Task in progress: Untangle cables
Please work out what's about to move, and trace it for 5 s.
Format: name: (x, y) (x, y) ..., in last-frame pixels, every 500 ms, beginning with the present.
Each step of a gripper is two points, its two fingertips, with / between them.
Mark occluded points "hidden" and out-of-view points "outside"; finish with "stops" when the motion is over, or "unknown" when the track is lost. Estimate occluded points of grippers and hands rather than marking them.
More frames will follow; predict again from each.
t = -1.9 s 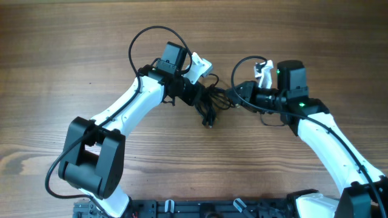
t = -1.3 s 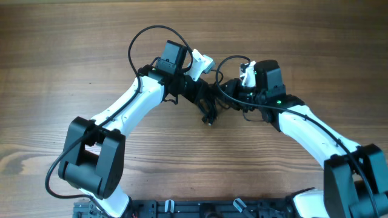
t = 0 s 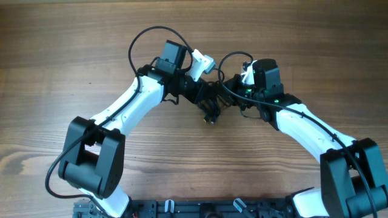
tangled black cable bundle: (213, 99) (216, 98) (216, 98) (217, 97) (222, 94) stops
robot's left gripper: (211, 92)/(211, 92) (213, 90)/(213, 90) (213, 92)/(213, 92) (200, 87)/(201, 87) (189, 83)/(189, 83) (200, 89)/(202, 90) (203, 92)/(208, 98) (212, 95)/(215, 99) (214, 96)/(215, 97) (211, 93)/(211, 93) (211, 92)/(211, 92)
robot's right gripper: (215, 88)/(215, 88) (219, 86)/(219, 86) (220, 90)/(220, 90) (226, 94)/(226, 94) (233, 85)/(233, 85) (223, 90)/(223, 90) (222, 91)/(222, 91) (222, 91)/(222, 91) (223, 91)/(223, 91) (220, 94)/(222, 96) (220, 91)/(222, 93)

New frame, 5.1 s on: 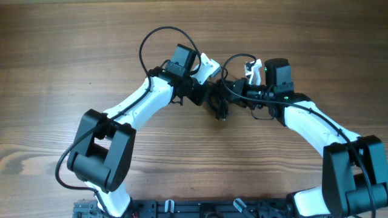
tangled black cable bundle: (221, 96) (221, 96) (221, 96) (221, 96) (221, 91) (224, 92) (225, 90) (227, 89) (229, 88) stops
robot's left gripper: (211, 92)/(211, 92) (210, 92)/(210, 92) (210, 92)/(210, 92) (210, 92)/(210, 92) (208, 90)/(208, 90) (206, 90)/(206, 90) (202, 90)/(203, 91) (188, 79)/(189, 79) (187, 77)/(190, 77) (182, 75)/(188, 74) (180, 74)/(185, 74)
robot's right gripper: (220, 91)/(222, 92) (217, 90)/(219, 91) (218, 88)/(220, 89) (215, 86)/(215, 86) (226, 77)/(226, 77) (238, 79)/(238, 79) (239, 84)/(239, 84) (239, 84)/(239, 84) (241, 79)/(241, 79) (241, 81)/(243, 84) (241, 79)/(244, 85)

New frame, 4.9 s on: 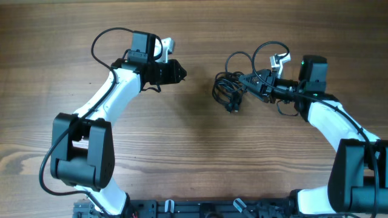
tangled black cable bundle: (230, 87) (230, 88) (227, 90) (226, 93) stops
robot's left gripper: (180, 74)/(185, 73) (180, 74)/(185, 74) (180, 74)/(185, 74) (182, 76)/(185, 75) (204, 85)/(210, 91) (215, 96)/(222, 102) (218, 96)/(223, 100) (221, 100)/(221, 100) stops
robot's right gripper: (240, 79)/(244, 85) (231, 87)/(235, 95) (221, 87)/(224, 91) (222, 86)/(222, 88) (225, 86)/(225, 86) (227, 82)/(227, 82) (225, 79)/(225, 80) (223, 76)/(227, 81) (237, 67)/(240, 67) (253, 73)/(261, 76) (259, 73)/(269, 79)

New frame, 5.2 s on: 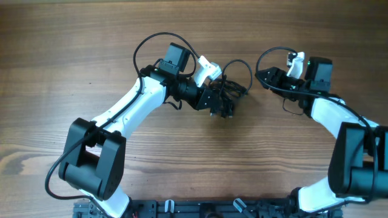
robot's left gripper: (220, 102)/(220, 103) (218, 101)/(218, 101) (220, 90)/(221, 90) (226, 93)/(227, 94) (226, 93)/(227, 94) (223, 89)/(230, 95) (217, 82)/(228, 88) (222, 69)/(233, 65) (219, 71)/(230, 64) (222, 74)/(234, 66) (226, 74)/(233, 69)
robot's right gripper: (256, 74)/(266, 80) (238, 83)/(243, 83) (238, 86)/(240, 85) (227, 87)/(230, 86) (224, 81)/(227, 82) (224, 82)/(224, 82) (225, 81)/(225, 81) (223, 82)/(223, 82) (220, 84)/(220, 84) stops

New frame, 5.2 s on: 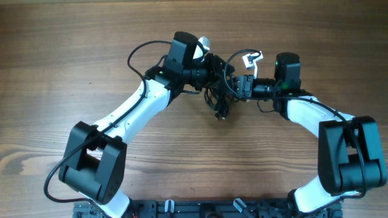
tangled black cable bundle: (222, 96) (223, 96) (224, 95) (227, 95) (228, 97) (230, 99) (227, 98) (214, 85) (202, 82) (200, 88) (199, 88)
robot's left gripper: (227, 74)/(233, 70) (226, 79)/(226, 79) (222, 86)/(222, 86) (213, 93)/(214, 93) (208, 94)/(208, 94) (218, 103)/(218, 103) (224, 98)/(224, 98) (208, 57)/(208, 56) (197, 57)/(197, 57) stops
robot's right gripper: (220, 86)/(220, 86) (220, 86)/(220, 86) (237, 77)/(237, 77) (256, 71)/(256, 71) (260, 72)/(260, 72) (263, 63)/(264, 67) (257, 64)/(258, 70) (255, 77)/(252, 77) (224, 89)/(223, 86) (199, 88)/(206, 82) (194, 84)/(204, 77)

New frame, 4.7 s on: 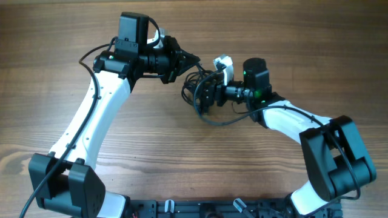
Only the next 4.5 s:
tangled black cable bundle: (199, 88) (199, 88) (198, 89) (197, 90) (196, 90) (195, 91) (191, 92) (185, 94) (198, 88) (217, 87)
robot's left gripper: (198, 60)/(198, 60) (193, 58)/(193, 58) (192, 58)/(192, 57) (192, 58)/(192, 57) (192, 58)/(192, 57) (192, 57)/(192, 57) (182, 62)/(188, 52) (158, 69)/(181, 53) (156, 73)/(180, 61) (155, 69)/(178, 62)
robot's right gripper: (192, 90)/(200, 83) (200, 81)/(209, 72) (200, 97)/(203, 85) (196, 101)/(200, 88) (189, 98)/(193, 92) (192, 97)/(194, 95) (189, 88)/(189, 88) (187, 83)/(187, 83) (216, 62)/(216, 62) (227, 62)/(227, 62)

